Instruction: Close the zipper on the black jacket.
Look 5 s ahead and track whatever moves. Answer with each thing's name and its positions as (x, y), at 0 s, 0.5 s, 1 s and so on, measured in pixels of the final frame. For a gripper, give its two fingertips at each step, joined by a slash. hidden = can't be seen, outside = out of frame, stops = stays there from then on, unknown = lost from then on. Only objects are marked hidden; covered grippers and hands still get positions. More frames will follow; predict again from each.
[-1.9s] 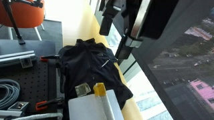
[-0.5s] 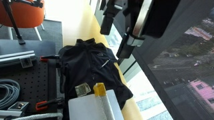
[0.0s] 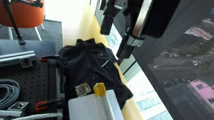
gripper: (123, 57)/(105, 36) (123, 57)/(105, 36) (117, 55)/(101, 36) (101, 41)/(92, 30) (94, 51)/(86, 39) (96, 66)/(88, 55) (99, 73)/(92, 64) (100, 76)/(93, 68) (99, 79)/(93, 70) (98, 79)/(92, 70) (98, 81)/(93, 74)

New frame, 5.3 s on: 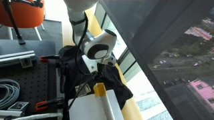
black jacket zipper pull: (94, 78) (94, 78) (94, 77) (93, 71) (92, 63) (91, 56) (89, 50) (87, 46) (85, 42) stops
gripper: (97, 80)/(94, 75) (95, 78)/(95, 78) (95, 77)/(94, 77) (94, 72)/(93, 72) (94, 64)/(93, 63) (92, 56)/(92, 56) (90, 50)/(89, 50) (87, 45)/(87, 45) (85, 41)/(84, 41) stops

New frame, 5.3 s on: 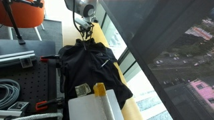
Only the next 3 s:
gripper: (86, 39)/(84, 37) (94, 37)/(88, 32) (97, 39)/(90, 33) (97, 46)/(90, 37) (101, 45)/(93, 34) (99, 44)/(90, 33) (97, 45)/(89, 34)

